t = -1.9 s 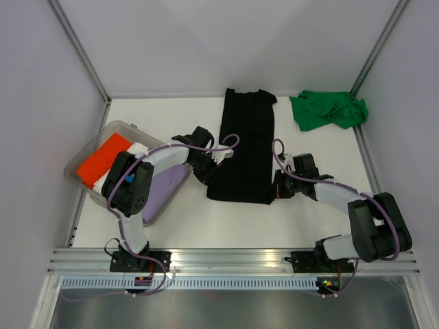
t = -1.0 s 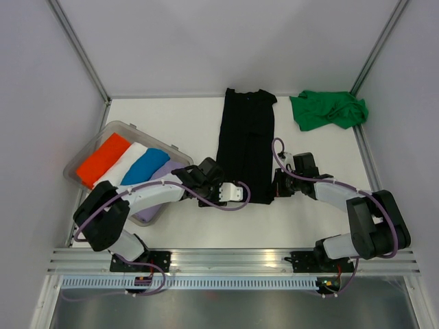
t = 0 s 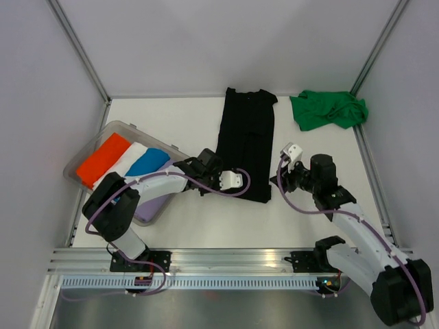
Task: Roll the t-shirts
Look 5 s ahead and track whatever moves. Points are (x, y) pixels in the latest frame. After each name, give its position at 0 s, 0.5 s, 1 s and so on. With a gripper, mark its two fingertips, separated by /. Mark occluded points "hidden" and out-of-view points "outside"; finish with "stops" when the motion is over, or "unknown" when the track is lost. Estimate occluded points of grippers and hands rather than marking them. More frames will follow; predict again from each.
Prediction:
black t-shirt: (244, 146) (244, 145) (244, 149) (243, 160) (242, 157) (242, 157) (242, 157) (242, 157) (242, 155) (242, 154) (242, 158)
robot's left gripper: (214, 189)/(214, 189) (214, 188)/(214, 188) (214, 191)/(214, 191) (211, 203)/(211, 203) (212, 196)/(212, 197) (213, 191)/(214, 194) (213, 191)/(214, 193) (213, 190)/(214, 193) (210, 174)/(212, 178) (209, 177)/(213, 185) (212, 189)/(212, 189)
robot's right gripper: (270, 179)/(276, 172) (263, 207)/(266, 195) (265, 202)/(265, 202) (266, 217)/(266, 217) (267, 199)/(268, 196) (261, 194)/(264, 189) (263, 192)/(269, 191) (257, 198)/(265, 197) (261, 197)/(261, 197) (261, 192)/(261, 192) (261, 196)/(261, 196)

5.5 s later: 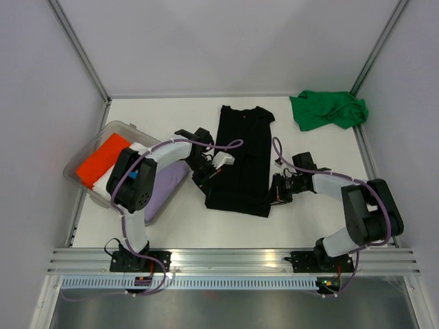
black t-shirt: (242, 162) (242, 161) (241, 160) (241, 160) (241, 160) (241, 160) (241, 158) (240, 160) (238, 164) (237, 176) (236, 182)
robot's left gripper: (210, 197)/(210, 197) (210, 195)/(210, 195) (208, 194)/(210, 196) (209, 175)/(211, 177) (214, 195)/(212, 209) (214, 189)/(212, 201) (212, 195)/(212, 195) (209, 199)/(209, 199) (207, 202)/(207, 202) (198, 212)/(198, 212) (199, 210)/(199, 213)
robot's right gripper: (263, 204)/(263, 204) (267, 187)/(272, 187) (258, 198)/(258, 198) (259, 196)/(259, 196) (259, 196)/(259, 196) (259, 196)/(259, 196) (259, 179)/(264, 170) (258, 210)/(261, 196) (252, 207)/(252, 207) (243, 220)/(243, 220) (251, 228)/(251, 228)

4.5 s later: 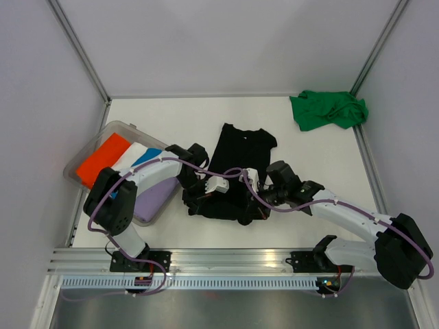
robot's left gripper: (198, 212)/(198, 212) (199, 210)/(199, 213) (199, 209)/(199, 209) (199, 202)/(201, 207) (203, 199)/(203, 199) (204, 189)/(206, 192) (211, 194)/(210, 203) (207, 198)/(204, 209) (209, 198)/(209, 198) (208, 201)/(208, 201) (206, 202)/(206, 202)
robot's right gripper: (243, 218)/(243, 218) (250, 228)/(250, 228) (251, 222)/(255, 220) (252, 218)/(252, 218) (254, 214)/(254, 214) (256, 212)/(256, 212) (256, 212)/(256, 212) (257, 212)/(257, 212) (258, 209)/(260, 208) (257, 192)/(262, 186) (255, 223)/(257, 207)

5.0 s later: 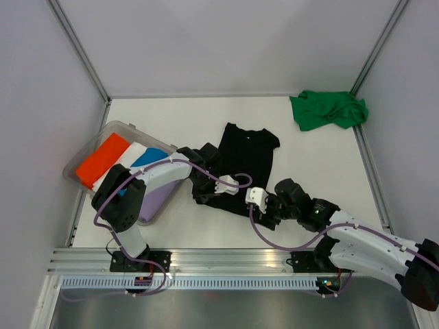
black t-shirt: (241, 172) (239, 174) (235, 184) (237, 191) (237, 194) (238, 191) stops
robot's left gripper: (206, 202)/(206, 202) (204, 202)/(204, 202) (194, 209)/(194, 209) (198, 207)/(197, 213) (198, 214)/(198, 214) (204, 203)/(204, 203) (204, 203)/(204, 203) (203, 201)/(204, 202) (201, 181)/(203, 192) (201, 197)/(198, 212) (202, 205)/(202, 205)
robot's right gripper: (255, 222)/(257, 206) (253, 216)/(253, 216) (241, 224)/(241, 224) (248, 237)/(248, 237) (252, 237)/(252, 237) (253, 224)/(259, 223) (256, 205)/(259, 204) (249, 220)/(249, 220) (249, 220)/(249, 220) (249, 220)/(249, 220) (247, 215)/(251, 213)

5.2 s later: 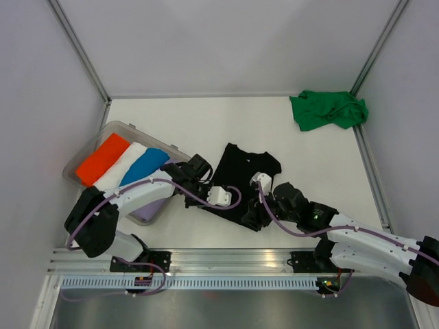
black t-shirt: (239, 188) (230, 189) (230, 190) (229, 204) (230, 202) (232, 200) (235, 198) (236, 196) stops
robot's left gripper: (202, 206)/(202, 206) (194, 214)/(194, 214) (194, 214)/(194, 214) (193, 213)/(190, 221) (199, 212)/(199, 212) (202, 206)/(202, 206) (204, 199)/(205, 202) (207, 188)/(205, 203) (202, 198)/(201, 206) (204, 201)/(204, 201) (200, 201)/(200, 201)
robot's right gripper: (242, 219)/(247, 213) (244, 230)/(252, 221) (248, 227)/(248, 227) (246, 241)/(246, 241) (249, 231)/(250, 230) (250, 219)/(256, 218) (256, 218)/(256, 218) (257, 217)/(257, 217) (257, 216)/(257, 216) (256, 192)/(263, 188) (245, 218)/(248, 206)

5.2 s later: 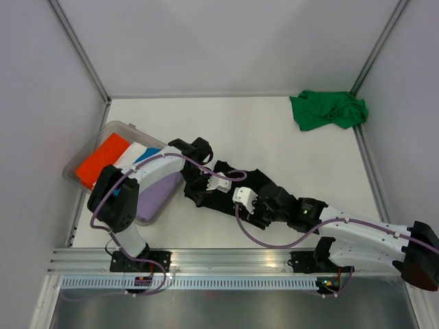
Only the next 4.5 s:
black t-shirt: (235, 194) (233, 193) (229, 207) (231, 212) (237, 210) (240, 209) stops
robot's left gripper: (200, 203)/(200, 203) (200, 204)/(200, 204) (190, 208)/(190, 208) (198, 201)/(197, 207) (208, 200)/(208, 202) (214, 199)/(214, 199) (214, 199)/(214, 199) (214, 197)/(214, 197) (214, 191)/(215, 193) (212, 176)/(210, 199)
robot's right gripper: (247, 220)/(250, 208) (254, 215)/(254, 215) (239, 226)/(239, 226) (250, 237)/(250, 237) (253, 232)/(253, 232) (259, 223)/(266, 223) (266, 200)/(266, 200) (259, 219)/(259, 219) (263, 216)/(263, 216) (264, 216)/(264, 216)

